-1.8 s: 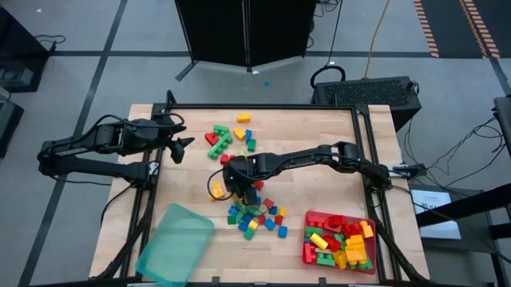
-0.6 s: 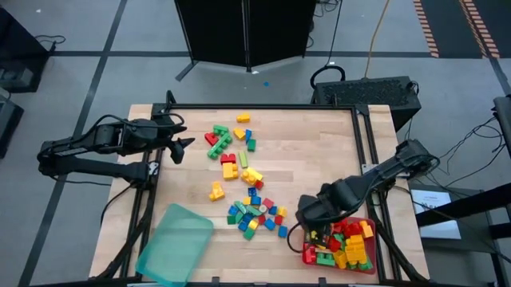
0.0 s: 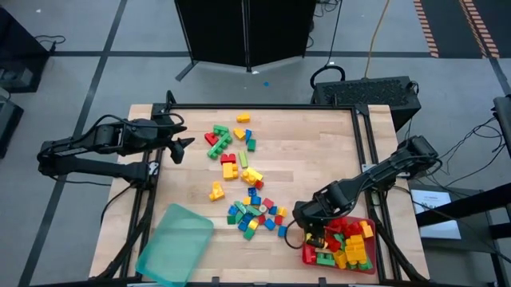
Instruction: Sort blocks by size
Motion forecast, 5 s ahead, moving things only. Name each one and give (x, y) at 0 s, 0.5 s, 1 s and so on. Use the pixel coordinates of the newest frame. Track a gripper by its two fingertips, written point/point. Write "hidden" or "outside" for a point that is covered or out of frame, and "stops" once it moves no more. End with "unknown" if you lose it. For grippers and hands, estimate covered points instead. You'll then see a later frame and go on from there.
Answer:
small yellow brick: (239, 133) (239, 133) (239, 133) (239, 133) (239, 133) (239, 133) (241, 132) (253, 125) (260, 120) stops
long green brick: (220, 145) (220, 145) (220, 145) (220, 145) (220, 145) (223, 147) (231, 151) (236, 151) stops
small red brick: (212, 139) (212, 139) (212, 139) (212, 139) (212, 139) (217, 139) (231, 139) (245, 138) (253, 138) stops
small green brick: (220, 130) (220, 130) (220, 130) (220, 130) (220, 130) (221, 129) (224, 128) (224, 127) (224, 127) (224, 127) (245, 127)
blue triangular block: (248, 136) (248, 136) (248, 136) (248, 136) (248, 136) (248, 136) (250, 135) (258, 134) (263, 133) stops
green cube: (252, 145) (252, 145) (252, 145) (252, 145) (252, 145) (252, 145) (253, 145) (260, 145) (264, 145) stops
robot's left gripper: (187, 129)/(194, 138) (187, 128)/(194, 138) (187, 128)/(194, 138) (186, 128)/(194, 138) (187, 126)/(197, 134) (195, 127)/(205, 132) (227, 141)/(237, 143) (258, 144)/(263, 147) (202, 95)/(212, 99) (204, 117)/(215, 120) (233, 131)/(242, 134)
robot's right gripper: (312, 235)/(314, 227) (313, 235)/(317, 222) (313, 223)/(320, 208) (260, 158)/(267, 144) (239, 144)/(243, 130) (261, 132)/(265, 115) (277, 123)/(283, 104) (282, 110)/(290, 91) (270, 110)/(278, 97) (270, 110)/(276, 97) (284, 100)/(291, 85)

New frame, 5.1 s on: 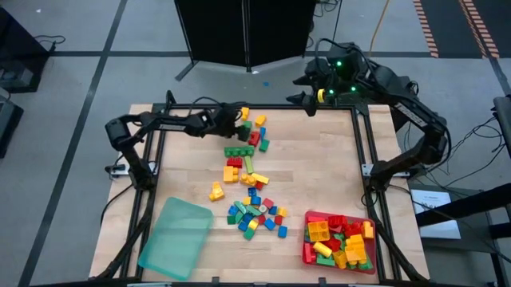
small yellow brick: (244, 114) (244, 114) (244, 116) (254, 119) (263, 120) stops
small yellow brick: (260, 120) (260, 120) (260, 120) (261, 120) (270, 124) (270, 124) (270, 124) (271, 125) (274, 125) stops
robot's left gripper: (242, 131)/(251, 133) (233, 106)/(243, 108) (235, 111)/(245, 111) (253, 113)/(261, 113) (257, 126)/(264, 129) (240, 95)/(247, 98) (205, 79)/(212, 83) (201, 84)/(209, 89) (200, 88)/(208, 93) stops
robot's right gripper: (286, 99)/(292, 84) (285, 100)/(291, 85) (285, 100)/(291, 85) (285, 108)/(290, 93) (285, 107)/(291, 91) (274, 105)/(282, 93) (269, 128)/(273, 116) (267, 131)/(269, 118) (268, 126)/(270, 120) (270, 123)/(271, 120) (264, 120)/(278, 115)

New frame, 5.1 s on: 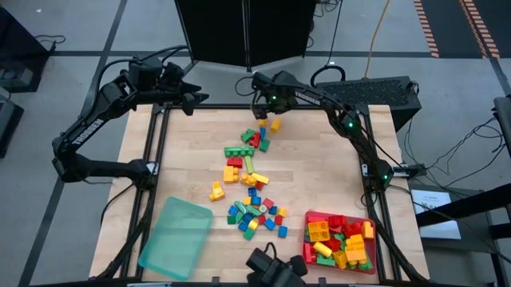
small yellow brick: (275, 125) (275, 125) (275, 125) (277, 126) (284, 138) (317, 201) (331, 228) (334, 232) stops
robot's right gripper: (266, 118)/(279, 114) (269, 123)/(282, 120) (270, 128)/(282, 127) (274, 128)/(279, 128) (282, 138)/(287, 135) (319, 204)/(325, 202) (337, 233)/(344, 233) (309, 215)/(326, 215) (268, 134)/(281, 134) (252, 119)/(266, 118) (252, 116)/(266, 116)

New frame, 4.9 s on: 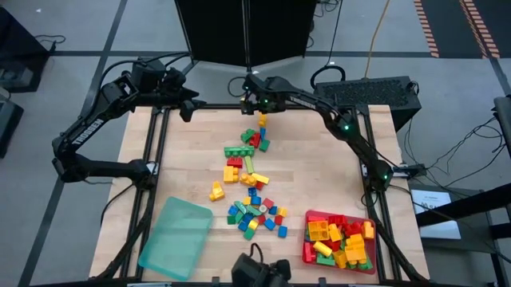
small yellow brick: (262, 120) (262, 119) (265, 120) (272, 124) (299, 164) (336, 217) (345, 231) stops
robot's right gripper: (252, 113)/(265, 113) (256, 121)/(267, 121) (259, 118)/(264, 118) (262, 120)/(267, 119) (287, 156)/(293, 153) (334, 208)/(341, 208) (344, 231)/(351, 231) (325, 225)/(341, 227) (268, 153)/(279, 148) (243, 144)/(246, 132) (235, 150)/(238, 138)

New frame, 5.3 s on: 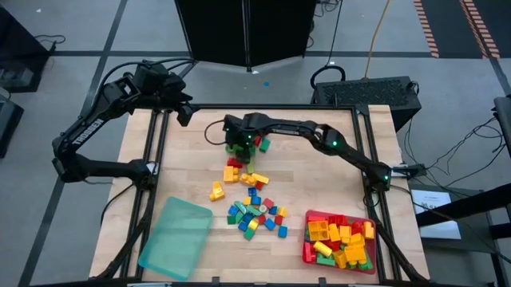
long green brick: (240, 149) (243, 148) (250, 144) hidden hidden hidden hidden hidden (326, 256) stops
robot's right gripper: (240, 155)/(242, 144) (240, 152)/(242, 147) (259, 157)/(261, 151) (301, 224)/(305, 218) (324, 257)/(329, 252) (327, 254)/(329, 247) (322, 261)/(324, 254) (322, 263)/(323, 256) (321, 270)/(326, 254) (305, 229)/(314, 215) (250, 172)/(256, 160)

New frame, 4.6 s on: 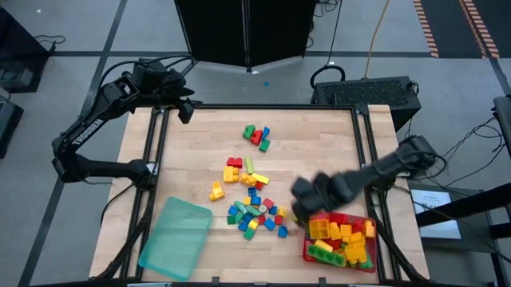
yellow flat block: (259, 178) (259, 178) (263, 178) (270, 179) stops
yellow studded brick: (248, 179) (248, 179) (247, 180) hidden hidden hidden hidden hidden hidden hidden (318, 242)
robot's right gripper: (297, 209)/(306, 196) (246, 175)/(251, 162) (247, 183)/(250, 170) (250, 175)/(252, 170) (303, 181)/(307, 175) (327, 241)/(331, 235) (324, 251)/(327, 244) (319, 255)/(321, 249) (319, 256)/(321, 251) (315, 253)/(322, 240) (316, 230)/(322, 215)

